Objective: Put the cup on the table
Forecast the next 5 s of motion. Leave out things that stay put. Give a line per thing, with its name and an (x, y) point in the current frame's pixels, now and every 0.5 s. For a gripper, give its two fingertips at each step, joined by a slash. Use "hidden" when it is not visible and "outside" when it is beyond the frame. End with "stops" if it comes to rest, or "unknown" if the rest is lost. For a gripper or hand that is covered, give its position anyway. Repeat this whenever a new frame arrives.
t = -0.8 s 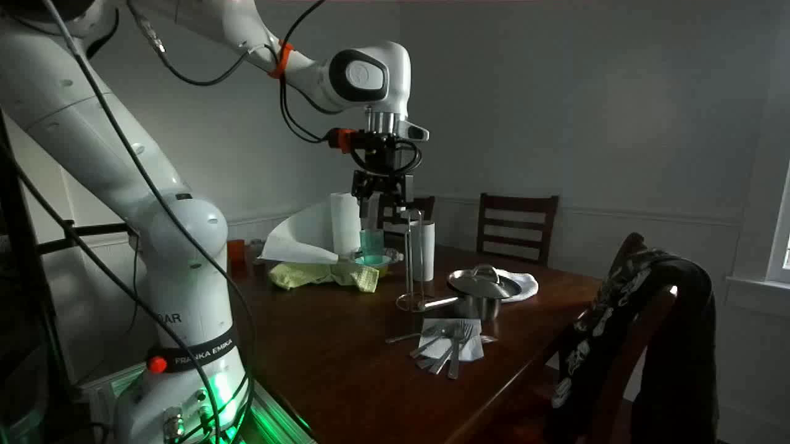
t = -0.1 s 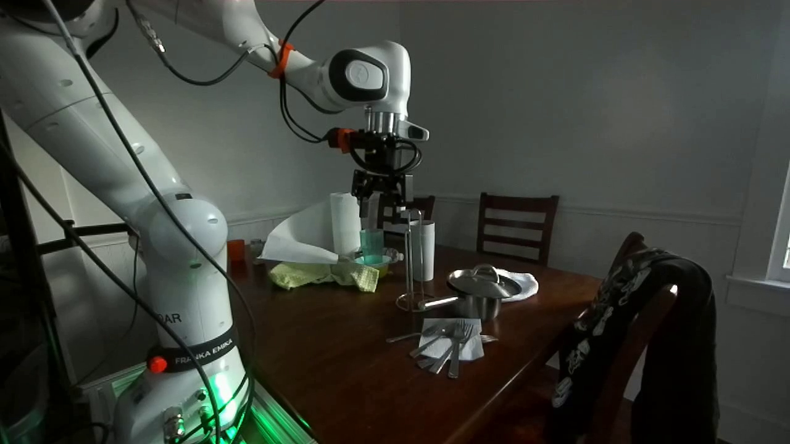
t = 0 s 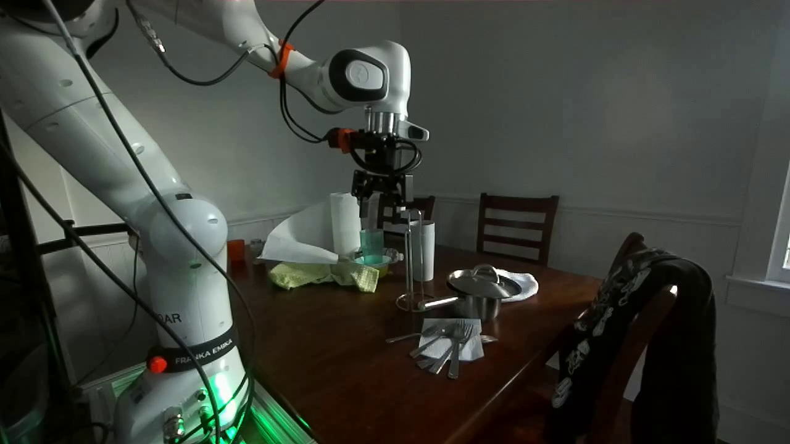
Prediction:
gripper: (397, 224)/(367, 218) (395, 222)/(366, 217) (373, 199)/(350, 198) (355, 191)/(340, 193) (354, 188)/(340, 188) (355, 190)/(341, 190) (352, 209)/(334, 208) (361, 223)/(339, 224) (367, 228)/(344, 229) (369, 233)/(351, 234) (364, 237)/(358, 237)

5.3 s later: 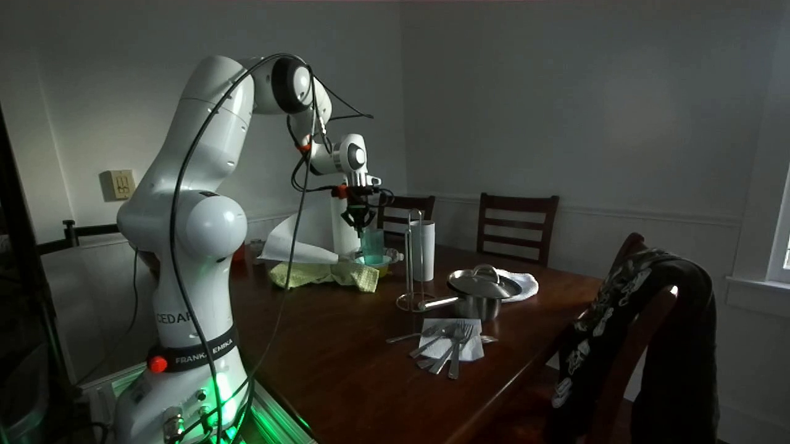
translucent teal cup: (372, 248) (376, 229) (386, 210) (392, 219) (398, 229) (401, 237) (403, 244) stops
gripper: (363, 237)/(362, 237) (366, 217)/(365, 217) (376, 199)/(375, 199) (390, 207)/(389, 207) (391, 218)/(390, 218) (392, 221)/(392, 221) (395, 232)/(394, 231) (399, 238)/(398, 238) (403, 233)/(395, 232) (405, 205)/(390, 205) (399, 178)/(382, 179)

